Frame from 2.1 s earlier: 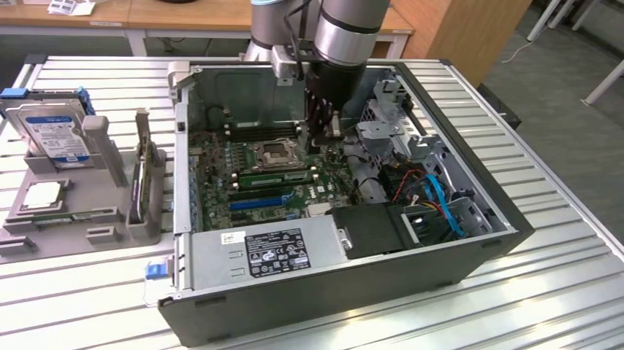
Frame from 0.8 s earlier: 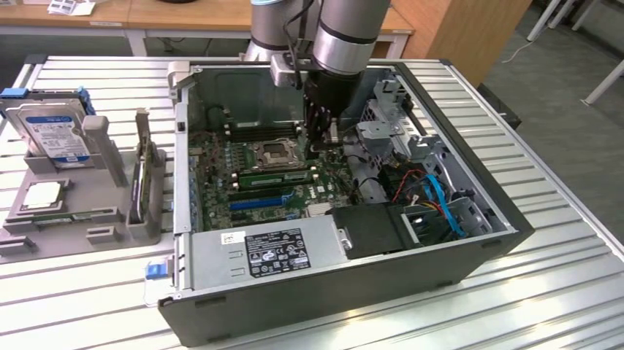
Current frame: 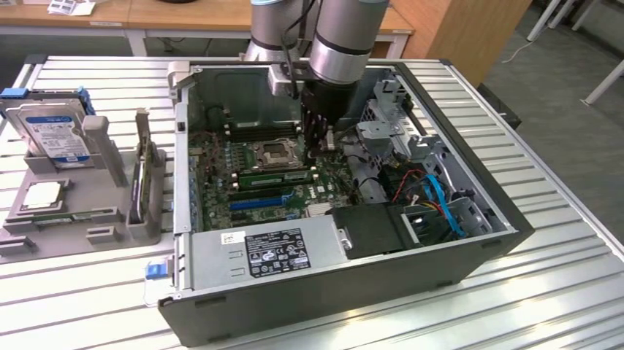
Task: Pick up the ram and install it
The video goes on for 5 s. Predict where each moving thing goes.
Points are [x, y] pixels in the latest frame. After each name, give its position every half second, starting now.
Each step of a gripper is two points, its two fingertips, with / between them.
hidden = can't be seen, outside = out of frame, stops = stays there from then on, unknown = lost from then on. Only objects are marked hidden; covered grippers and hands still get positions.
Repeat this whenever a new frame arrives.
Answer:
gripper: [307, 163]/[307, 163] [307, 166]/[307, 166] [306, 169]/[306, 169] [306, 171]/[306, 171] [306, 172]/[306, 173] [306, 167]/[306, 168] [295, 167]/[295, 167] [283, 168]/[283, 169] [270, 170]/[270, 170] [257, 172]/[257, 173] [255, 175]/[255, 175]

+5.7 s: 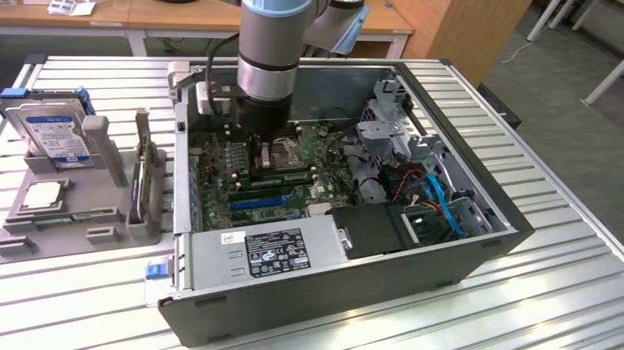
gripper: [254, 179]/[254, 179] [255, 173]/[255, 173] [264, 168]/[264, 168] [277, 166]/[278, 167] [290, 164]/[290, 164] [293, 155]/[293, 155] [295, 145]/[295, 145] [297, 134]/[297, 135] stops

